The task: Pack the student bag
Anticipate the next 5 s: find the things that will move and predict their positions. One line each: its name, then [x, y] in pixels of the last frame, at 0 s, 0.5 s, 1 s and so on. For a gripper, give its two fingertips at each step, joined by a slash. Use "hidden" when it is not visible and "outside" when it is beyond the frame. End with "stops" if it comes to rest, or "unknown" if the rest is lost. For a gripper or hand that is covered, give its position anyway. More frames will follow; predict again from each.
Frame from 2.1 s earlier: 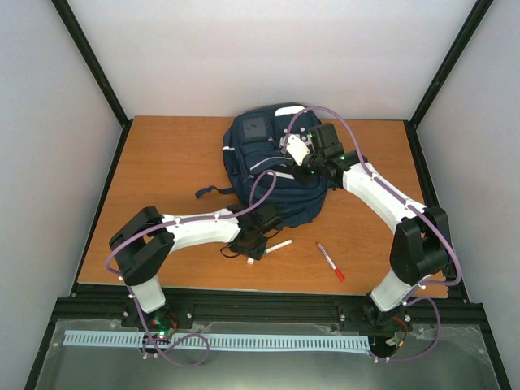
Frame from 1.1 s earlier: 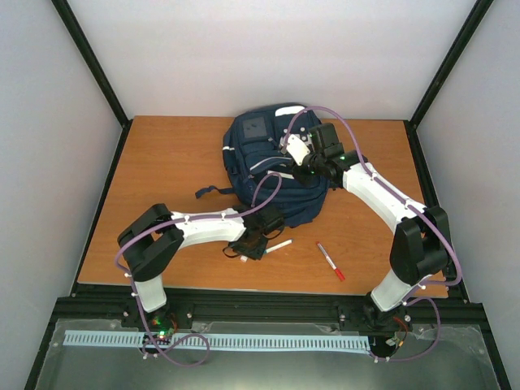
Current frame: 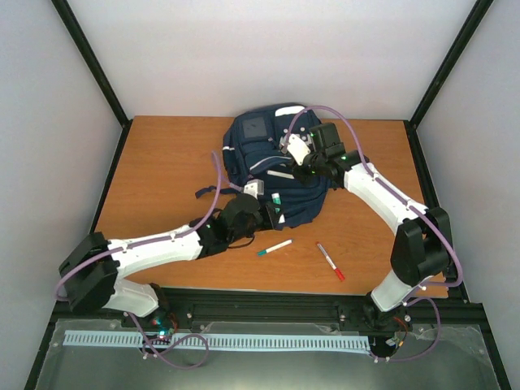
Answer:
green and white glue stick: [278, 208] [286, 190] hidden hidden hidden hidden [291, 170] stops
robot's left gripper: [279, 209]/[283, 208] [287, 192]/[289, 189] [290, 170]/[291, 167] [291, 168]/[293, 163] [291, 170]/[293, 163] [291, 177]/[295, 169] [266, 193]/[279, 190] [262, 232]/[273, 238] [275, 238]/[284, 245] [270, 245]/[277, 251] [271, 249]/[273, 250]

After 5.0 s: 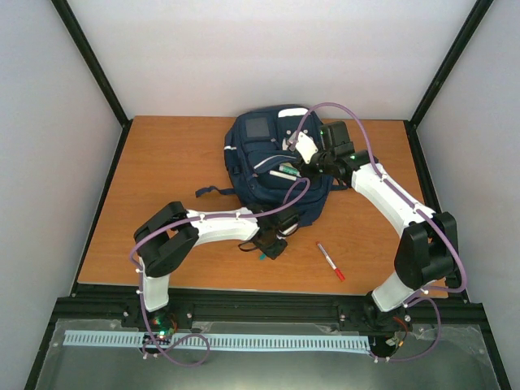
white marker with teal cap: [275, 246] [267, 246] [278, 213] [281, 199] [286, 191] [291, 183] [296, 176] stops
robot's left gripper: [271, 248]/[273, 250] [265, 250]/[267, 251] [277, 216]/[280, 216] [281, 201]/[283, 200] [285, 185]/[286, 183] [291, 178]/[292, 177] [291, 179]/[293, 172] [296, 182]/[299, 173] [284, 199]/[297, 194] [271, 171]/[286, 180] [268, 169]/[279, 181]

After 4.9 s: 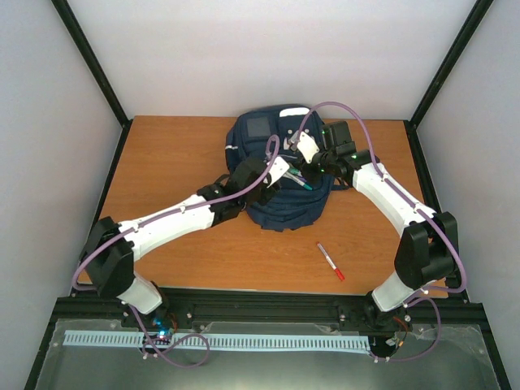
robot's left gripper: [266, 169]/[278, 181] [270, 163]/[279, 173] [265, 156]/[275, 166] stops
robot's right gripper: [294, 164]/[294, 164] [293, 166]/[293, 165] [291, 170]/[297, 161] [323, 224]/[328, 210] [336, 264]/[339, 249] [330, 269]/[333, 254] [332, 260]/[333, 252] [338, 255]/[338, 254] [328, 226]/[328, 224] [306, 191]/[306, 189] [292, 188]/[292, 187]

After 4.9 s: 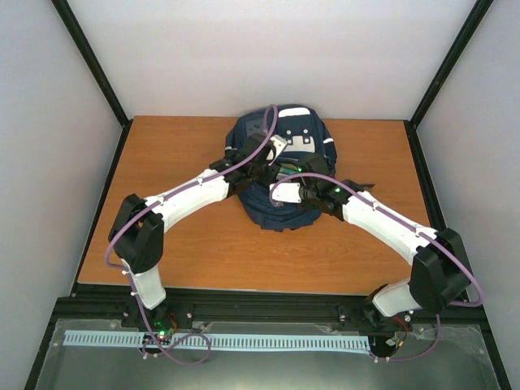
robot's left gripper: [265, 157]/[276, 165] [261, 155]/[273, 162] [261, 154]/[273, 160] [261, 155]/[273, 161] [260, 176]/[272, 182] [235, 199]/[249, 204] [231, 201]/[243, 206] [234, 191]/[246, 197] [241, 193]/[248, 199] [245, 199]/[245, 199] [250, 209]/[250, 209]
robot's right gripper: [293, 188]/[293, 187] [287, 184]/[286, 182] [286, 181]/[286, 172] [291, 183]/[293, 172] [307, 185]/[314, 170] [296, 199]/[301, 183] [283, 203]/[288, 188] [284, 202]/[289, 188] [283, 204]/[289, 189] [284, 203]/[289, 189] [285, 207]/[290, 196]

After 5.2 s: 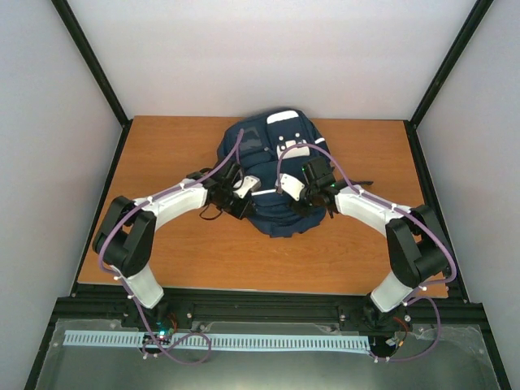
robot's left gripper: [253, 214]/[253, 214] [271, 216]/[271, 216] [296, 219]/[296, 219] [302, 217]/[307, 217] [284, 213]/[292, 215] [274, 218]/[282, 220] [271, 217]/[281, 217] [278, 208]/[288, 204] [286, 208]/[290, 206] [285, 205]/[286, 204] [261, 207]/[262, 207]
robot's right gripper: [286, 206]/[290, 196] [287, 204]/[290, 196] [301, 200]/[307, 189] [312, 216]/[318, 205] [309, 218]/[315, 207] [302, 220]/[309, 208] [303, 218]/[305, 215] [304, 213]/[304, 213] [304, 214]/[304, 214] [311, 211]/[311, 211] [320, 208]/[320, 208]

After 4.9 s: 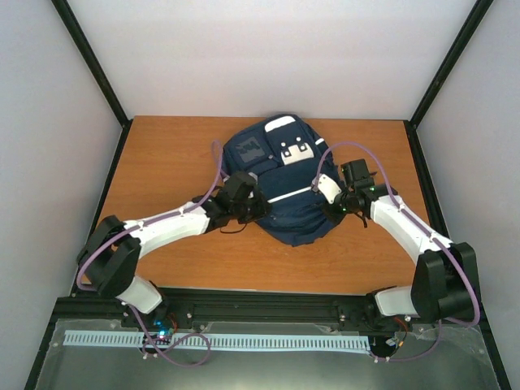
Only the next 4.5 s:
navy blue backpack: [283, 179] [276, 181] [270, 184] [265, 186] [265, 186] [265, 186] [266, 185] stops
robot's left gripper: [269, 207]/[269, 207] [225, 204]/[232, 201] [227, 216]/[238, 206] [245, 216]/[252, 209] [248, 210]/[249, 209] [248, 207]/[249, 207] [249, 209]/[252, 207] [241, 196]/[257, 193] [209, 155]/[234, 157] [168, 163]/[204, 163]
robot's right gripper: [321, 208]/[321, 208] [285, 216]/[286, 216] [277, 219]/[277, 219] [278, 221]/[278, 220] [284, 218]/[284, 218] [307, 208]/[307, 208] [309, 201]/[309, 200] [326, 179]/[334, 173] [335, 154]/[361, 136] [346, 149]/[377, 146]

